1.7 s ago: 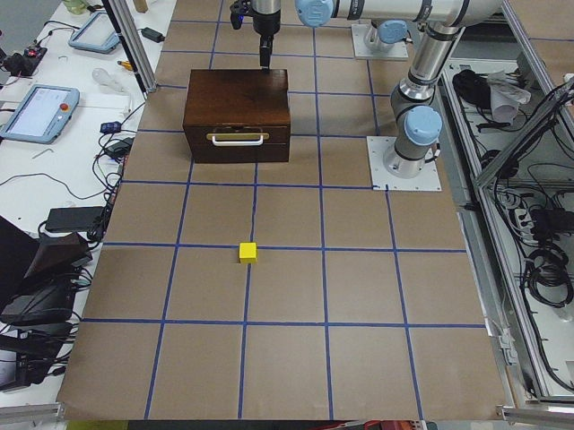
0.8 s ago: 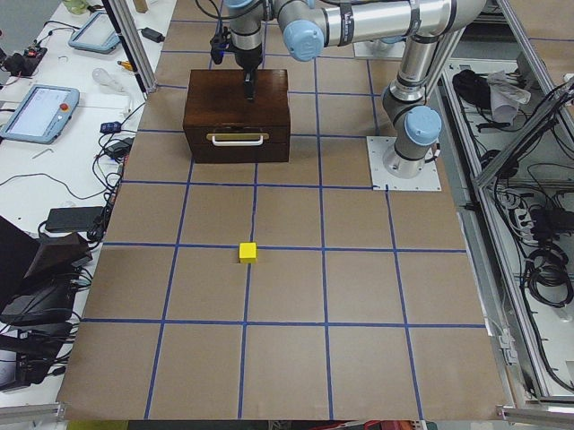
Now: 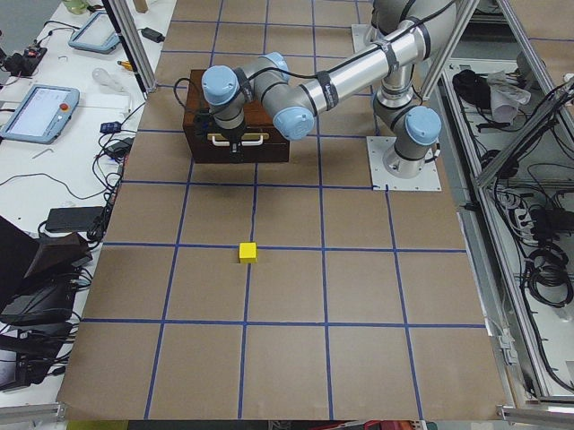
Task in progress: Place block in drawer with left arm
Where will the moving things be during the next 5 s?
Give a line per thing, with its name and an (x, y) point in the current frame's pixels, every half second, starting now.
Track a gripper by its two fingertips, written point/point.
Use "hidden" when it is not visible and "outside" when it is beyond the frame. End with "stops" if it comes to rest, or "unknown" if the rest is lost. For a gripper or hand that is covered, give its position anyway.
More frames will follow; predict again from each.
robot's left gripper: (239, 161)/(238, 137) (237, 164)/(236, 140) (238, 167)/(238, 143) (238, 167)/(237, 144) (235, 165)/(235, 142) (236, 166)/(236, 142) (236, 168)/(236, 144) (236, 169)/(236, 146) (235, 170)/(235, 146) (235, 172)/(235, 148) (236, 175)/(236, 152)

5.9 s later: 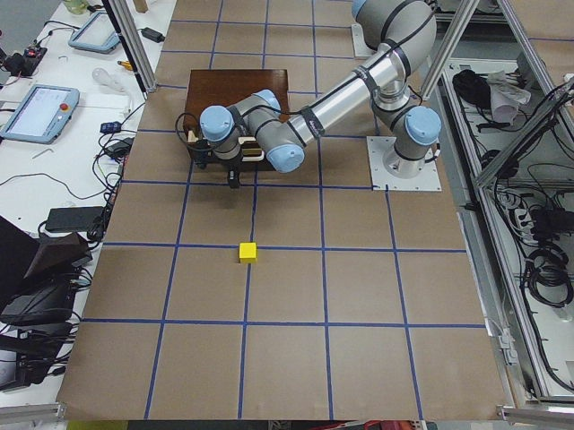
wooden drawer with white handle: (238, 135) (238, 141) (239, 146) (240, 150) stops
robot's left gripper: (238, 185)/(237, 161) (240, 192)/(239, 168) (241, 198)/(240, 173) (243, 203)/(242, 178) (243, 205)/(242, 180) (242, 205)/(242, 179) (242, 204)/(241, 179) (242, 195)/(241, 168) (244, 184)/(244, 157) (247, 205)/(253, 178) (245, 233)/(260, 209)

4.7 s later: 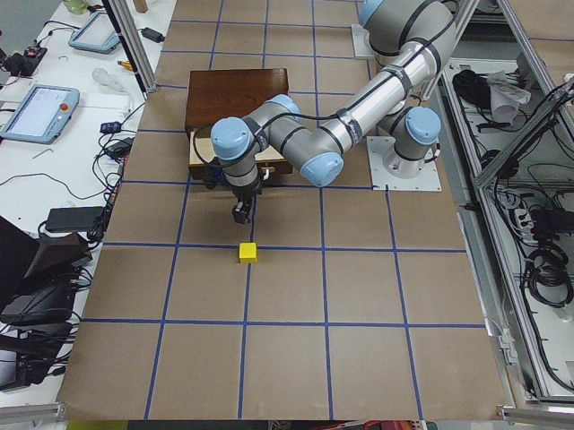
robot's left gripper: (247, 220)/(258, 194) (238, 244)/(259, 223) (233, 257)/(259, 245) (235, 256)/(263, 248) (234, 253)/(261, 248) (236, 256)/(263, 251) (236, 257)/(263, 253) (235, 255)/(261, 252) (237, 256)/(261, 253) (241, 256)/(258, 254) (242, 256)/(257, 255)

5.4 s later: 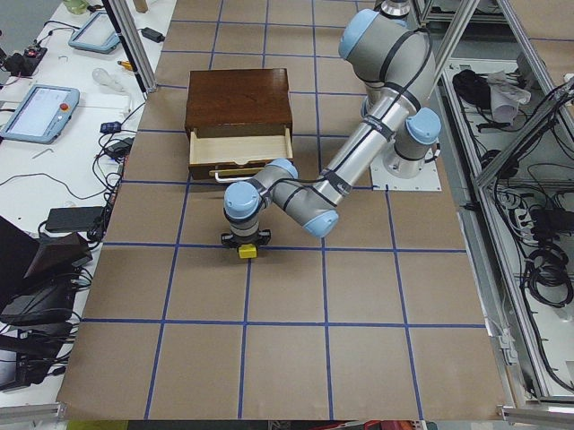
yellow block: (248, 248) (243, 207) (238, 165) (236, 145) (238, 147) (237, 149) stops
robot's left gripper: (240, 250)/(256, 248) (240, 212)/(257, 211) (231, 160)/(248, 159) (227, 147)/(243, 146) (231, 150)/(246, 149) (231, 153)/(246, 151) (227, 153)/(244, 152) (221, 148)/(243, 147) (221, 128)/(244, 123) (231, 99)/(250, 89) (242, 84)/(254, 70)

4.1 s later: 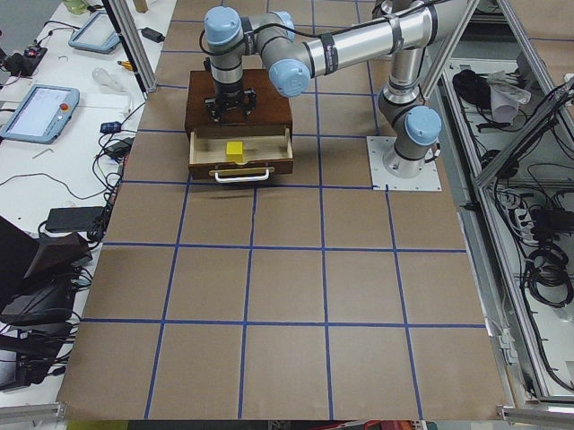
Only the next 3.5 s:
robot's left gripper: (222, 125)/(245, 119) (233, 97)/(251, 86) (243, 83)/(254, 68) (256, 70)/(261, 53) (265, 66)/(267, 49) stops

